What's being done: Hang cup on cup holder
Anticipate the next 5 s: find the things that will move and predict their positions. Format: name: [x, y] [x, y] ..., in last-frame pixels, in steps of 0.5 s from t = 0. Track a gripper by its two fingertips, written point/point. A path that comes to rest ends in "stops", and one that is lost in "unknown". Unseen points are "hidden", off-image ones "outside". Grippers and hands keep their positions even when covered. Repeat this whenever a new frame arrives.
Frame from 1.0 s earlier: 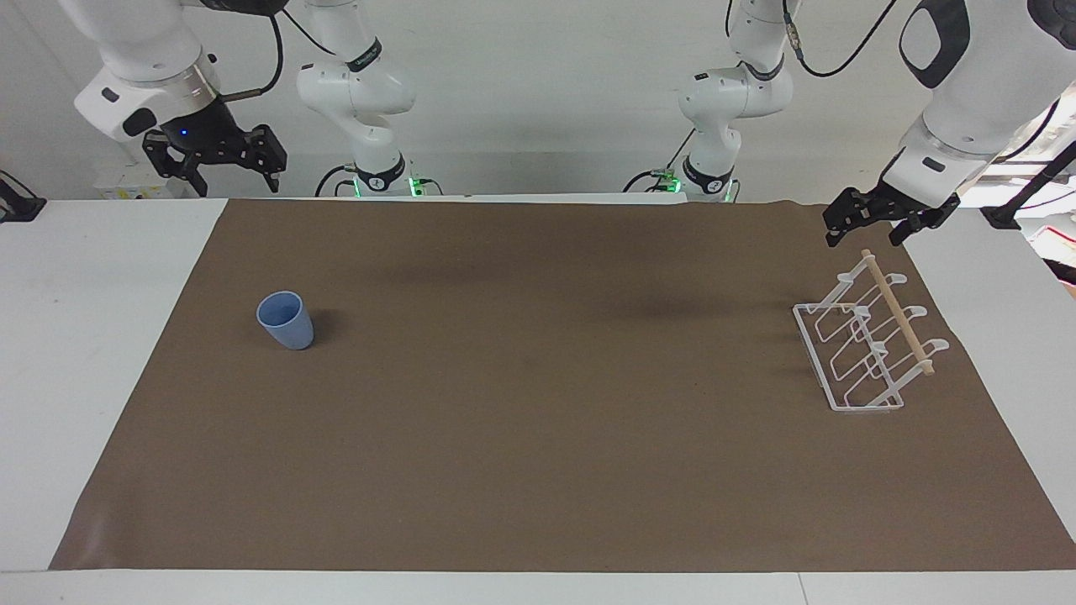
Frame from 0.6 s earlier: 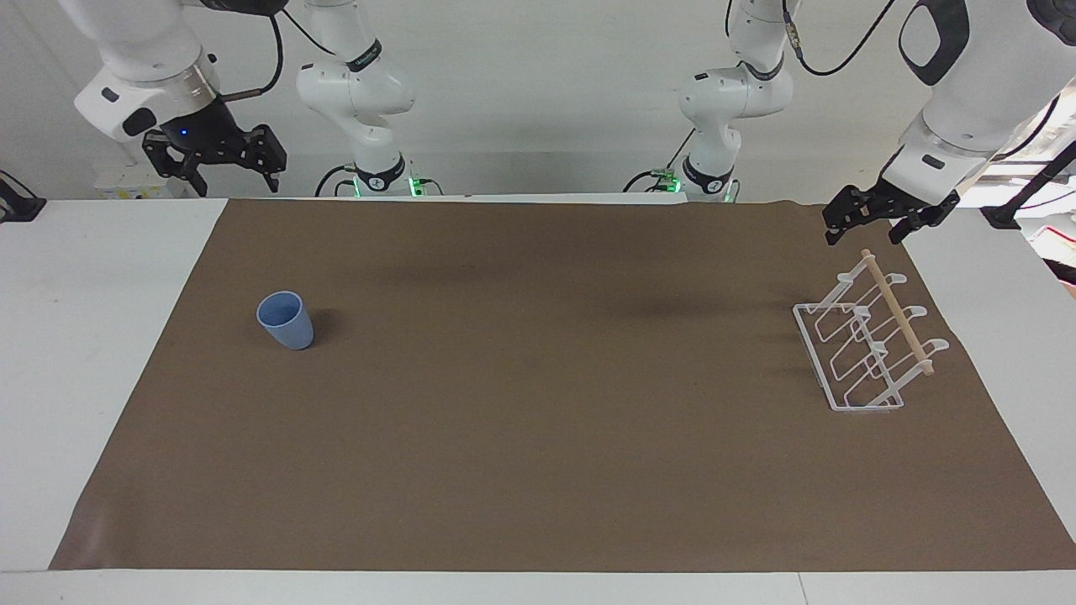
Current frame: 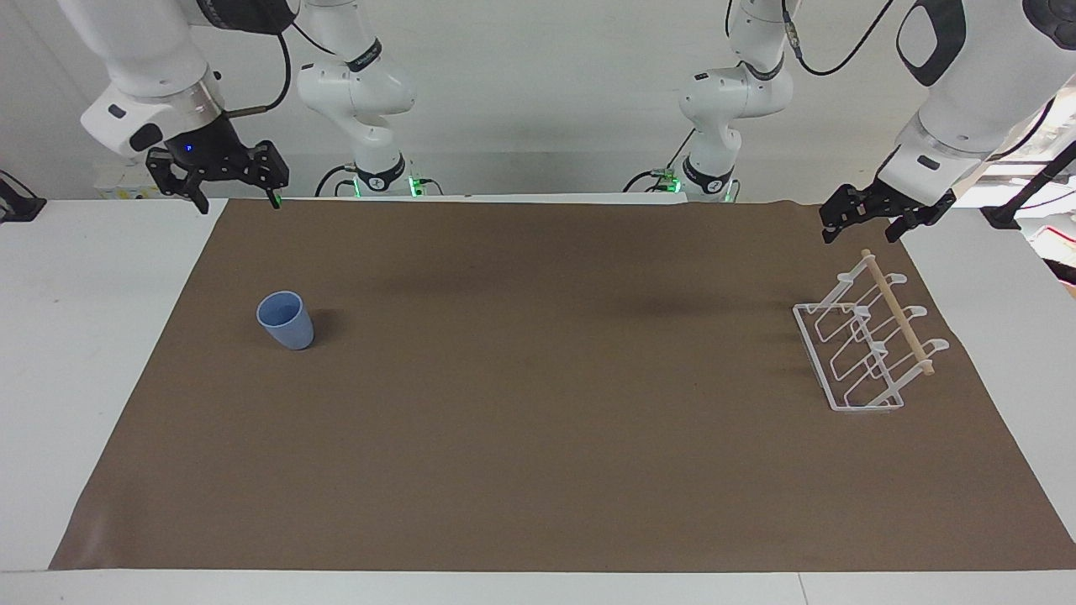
blue cup: [286, 319] [286, 319] [286, 319] [286, 319] [293, 317] [350, 283] [483, 252] [621, 228] [635, 227] stops
robot's left gripper: [831, 236]/[890, 235] [830, 236]/[890, 234] [829, 235]/[889, 233] [831, 235]/[890, 233] [830, 234]/[889, 232] [824, 231]/[881, 225] [790, 240]/[821, 214] [752, 256]/[749, 215] [692, 251]/[686, 207] [663, 260]/[656, 215] [652, 260]/[646, 228]
robot's right gripper: [209, 210]/[275, 205] [231, 303]/[285, 296] [236, 320]/[285, 310] [242, 322]/[288, 310] [272, 323]/[279, 321] [309, 298]/[311, 297] [455, 265]/[456, 263] [603, 235]/[605, 234] [615, 232]/[617, 232] stops

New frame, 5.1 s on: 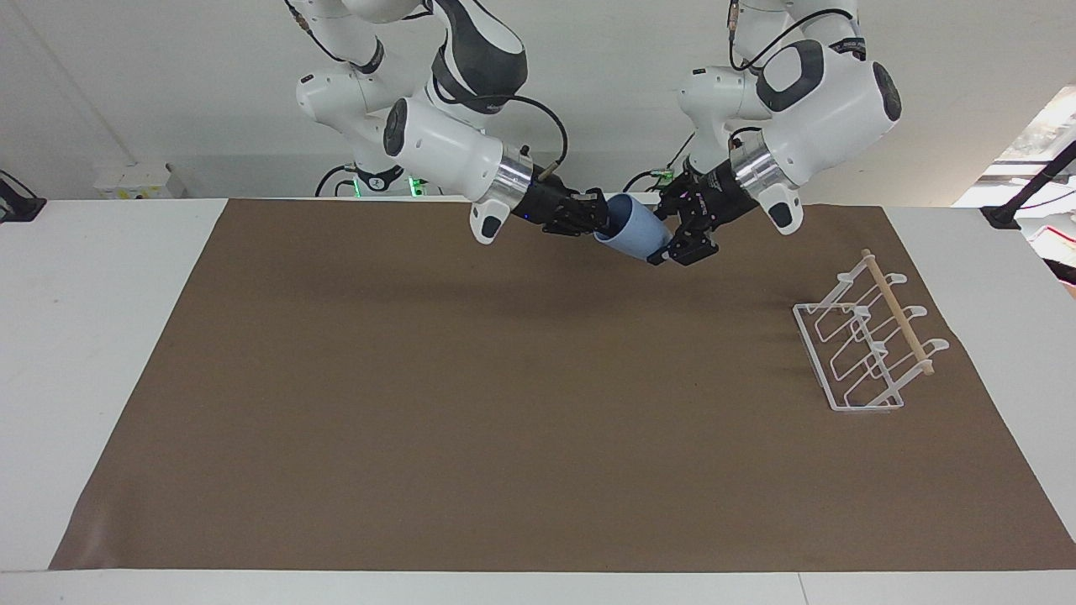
blue cup: [632, 229] [648, 237] [735, 246] [846, 263] [884, 299] [882, 326] [860, 358] stops
robot's left gripper: [652, 260]/[646, 227] [672, 271]/[664, 238] [759, 267]/[754, 234] [878, 269]/[868, 233] [927, 315]/[909, 279] [920, 333]/[902, 297] [899, 370]/[885, 331] [896, 377]/[877, 329] [908, 342]/[887, 290] [865, 279]/[877, 225] [837, 249]/[883, 213]
robot's right gripper: [613, 234]/[617, 232] [532, 255]/[561, 243] [364, 260]/[412, 253] [255, 199]/[315, 201] [240, 193]/[303, 193] stops

